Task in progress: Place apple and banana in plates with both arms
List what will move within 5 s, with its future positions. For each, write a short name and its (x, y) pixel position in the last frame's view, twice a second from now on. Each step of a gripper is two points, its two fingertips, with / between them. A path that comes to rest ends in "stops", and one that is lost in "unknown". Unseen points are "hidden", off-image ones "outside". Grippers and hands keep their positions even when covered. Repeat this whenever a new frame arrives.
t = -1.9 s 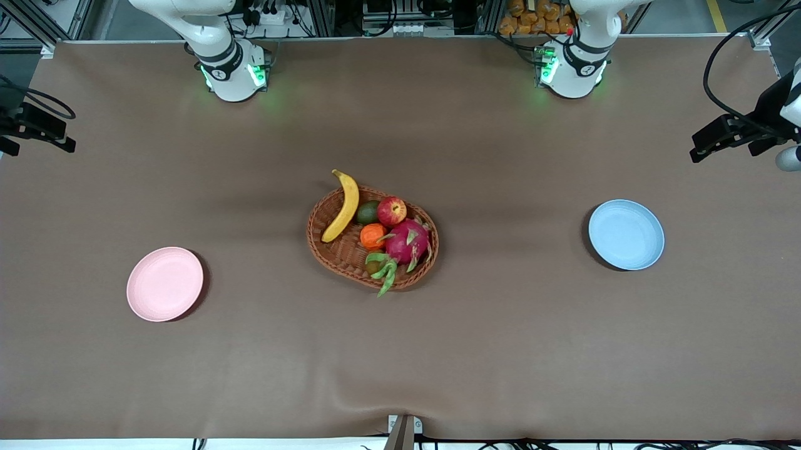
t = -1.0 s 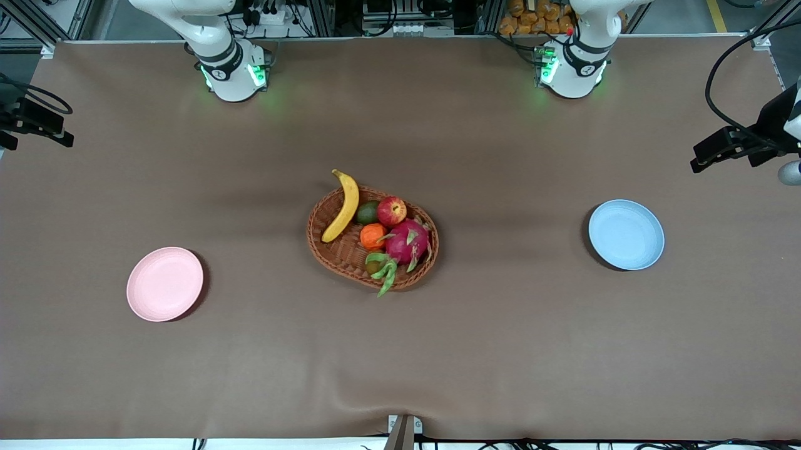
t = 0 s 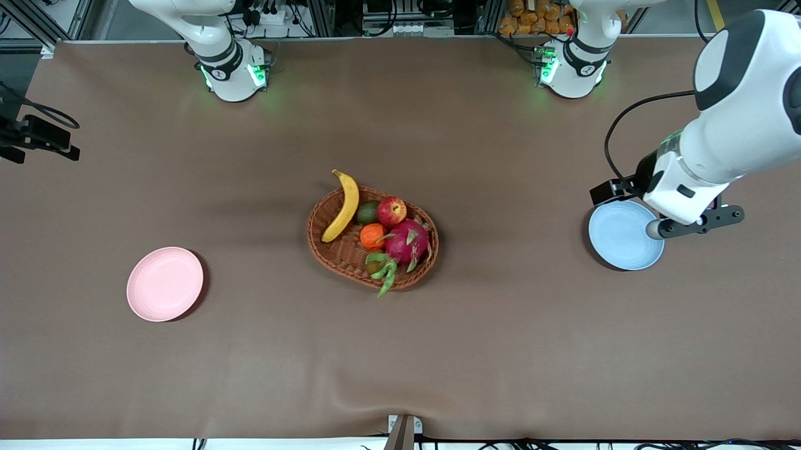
robot's left gripper: (597, 202)/(641, 192) (564, 204)/(606, 190) (535, 214)/(574, 196) (515, 219)/(553, 202) (501, 229)/(537, 211) (482, 234)/(518, 216) (454, 229)/(488, 212) (418, 221)/(450, 201) (383, 220)/(411, 200) (377, 214)/(405, 196) (378, 214)/(406, 196)

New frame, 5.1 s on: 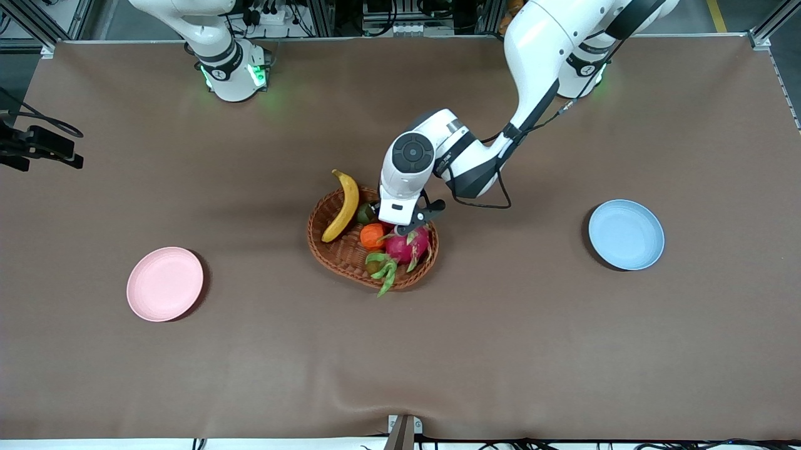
red apple: hidden hidden hidden hidden hidden hidden (586, 226) (615, 233) (638, 243) (635, 248) (626, 250)
robot's left gripper: (378, 214)/(406, 196) (381, 218)/(408, 199) (379, 219)/(406, 201) (379, 216)/(401, 201) (379, 220)/(402, 205) (420, 223)/(444, 203) (531, 236)/(559, 219) (611, 233)/(640, 222) (626, 248)/(654, 239) (620, 249)/(647, 241) (615, 252)/(641, 244)
robot's right gripper: (30, 166)/(80, 164) (31, 167)/(81, 164) (31, 167)/(81, 165) (31, 167)/(81, 165) (32, 167)/(81, 165) (45, 181)/(93, 177) (77, 182)/(122, 182) (157, 199)/(200, 203) (224, 205)/(267, 208) (290, 193)/(328, 191) (322, 191)/(357, 187)

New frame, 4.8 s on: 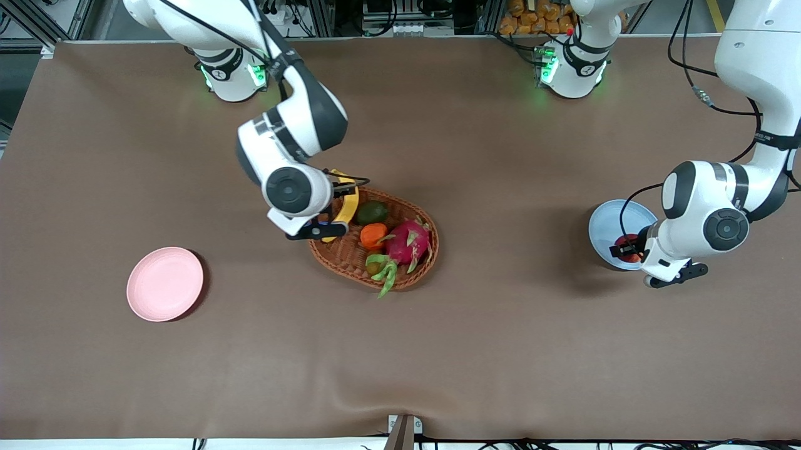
yellow banana: (344, 206) (344, 206) (343, 206) (342, 206) (335, 207) (305, 216) (256, 231) (202, 248) (171, 264) (162, 273) (159, 278)
robot's left gripper: (617, 250)/(643, 242) (613, 254)/(644, 244) (626, 253)/(662, 242) (642, 235)/(688, 223) (670, 217)/(717, 203) (691, 187)/(742, 170) (720, 167)/(774, 153) (724, 151)/(778, 139) (718, 151)/(771, 139) (721, 159)/(772, 146) (720, 160)/(771, 148)
robot's right gripper: (306, 193)/(343, 189) (329, 193)/(362, 189) (331, 194)/(362, 191) (344, 186)/(360, 185) (342, 191)/(357, 191) (320, 194)/(337, 196) (253, 220)/(269, 221) (201, 233)/(218, 235) (168, 250)/(184, 250) (162, 257)/(177, 256) (157, 264)/(172, 262)

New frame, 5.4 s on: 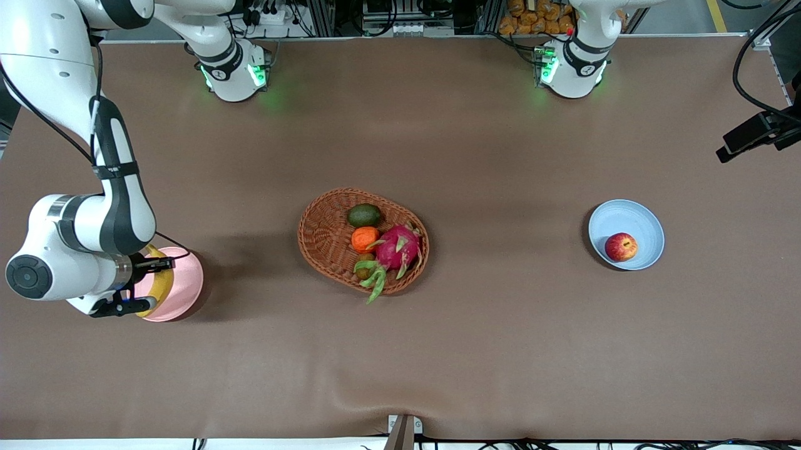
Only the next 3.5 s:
yellow banana: (156, 281) (152, 284) (163, 289) (171, 291) stops
robot's right gripper: (155, 265)/(171, 263) (148, 266)/(164, 263) (142, 265)/(166, 261) (134, 266)/(170, 260) (127, 266)/(164, 259) (76, 241)/(121, 235) (44, 184)/(93, 182) (23, 153)/(72, 157)

